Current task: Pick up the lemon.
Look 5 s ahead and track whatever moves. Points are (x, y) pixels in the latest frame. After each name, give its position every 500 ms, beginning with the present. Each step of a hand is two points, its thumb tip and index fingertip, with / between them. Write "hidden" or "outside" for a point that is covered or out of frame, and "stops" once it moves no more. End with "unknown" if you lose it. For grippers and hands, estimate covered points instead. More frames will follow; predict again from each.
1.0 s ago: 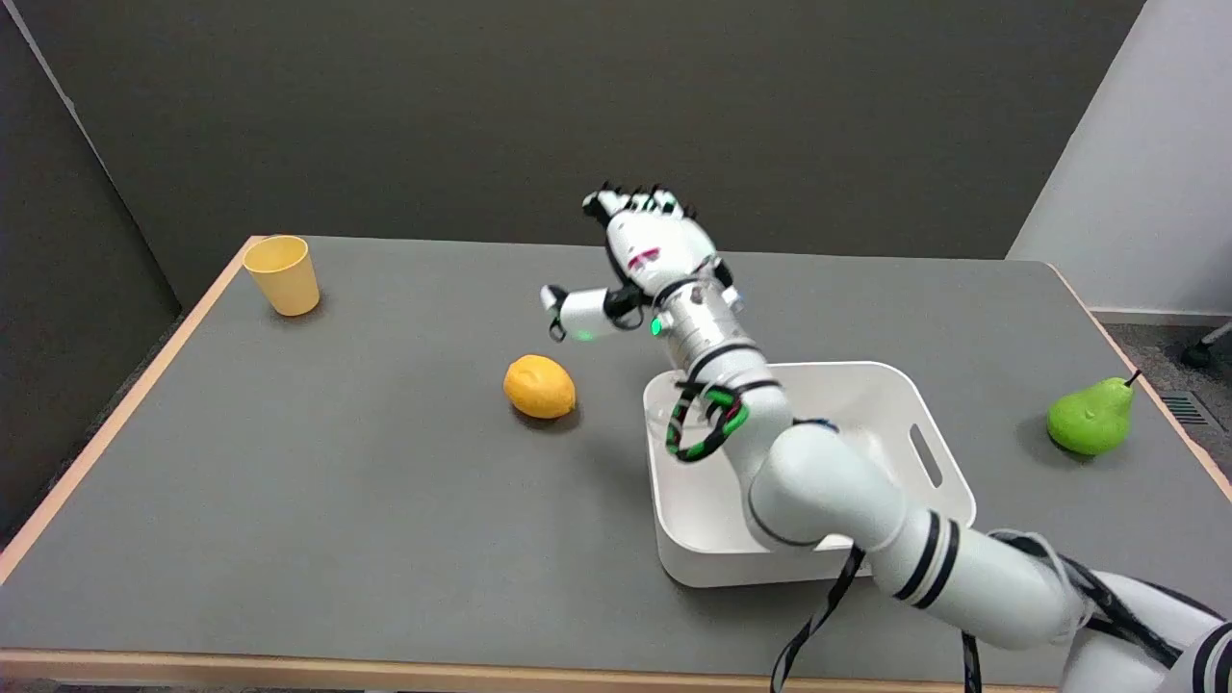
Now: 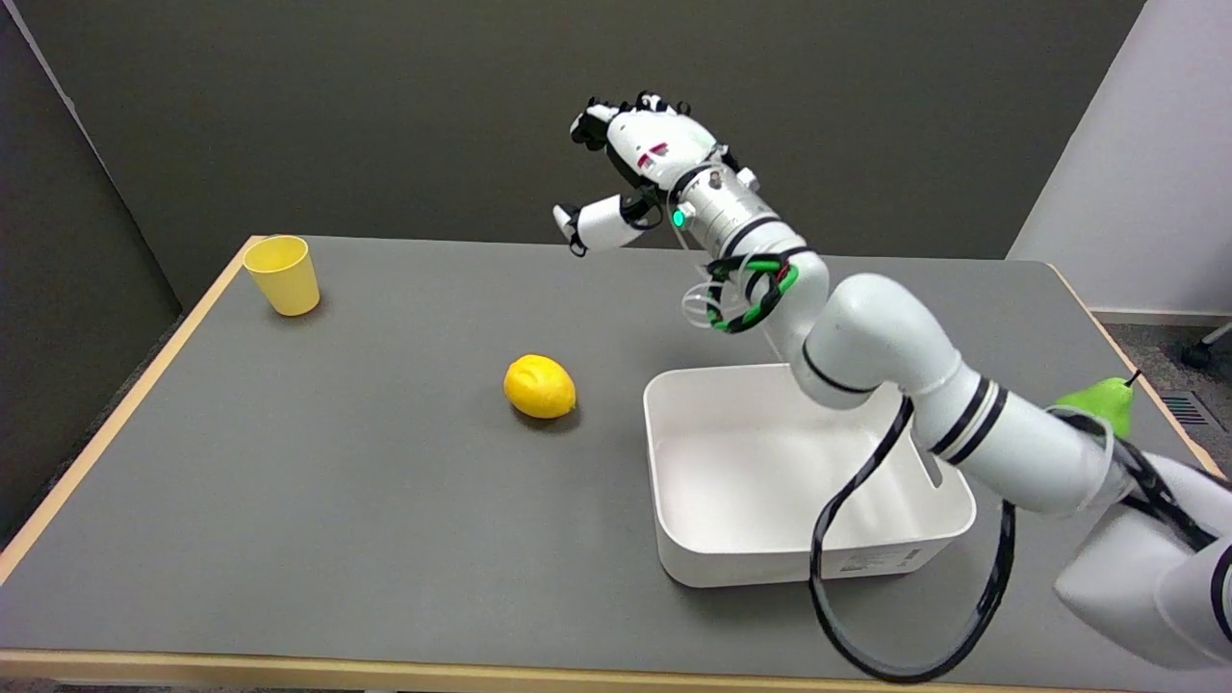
white five-fingered robot hand: (556, 212)/(576, 133) (560, 221)/(561, 143) (563, 231)/(547, 153) (565, 248)/(537, 172) (560, 295)/(543, 227) (555, 341)/(550, 281) (544, 375)/(554, 323) (538, 381)/(568, 339) (532, 382)/(571, 350) (524, 398)/(558, 360) (516, 414)/(545, 370)

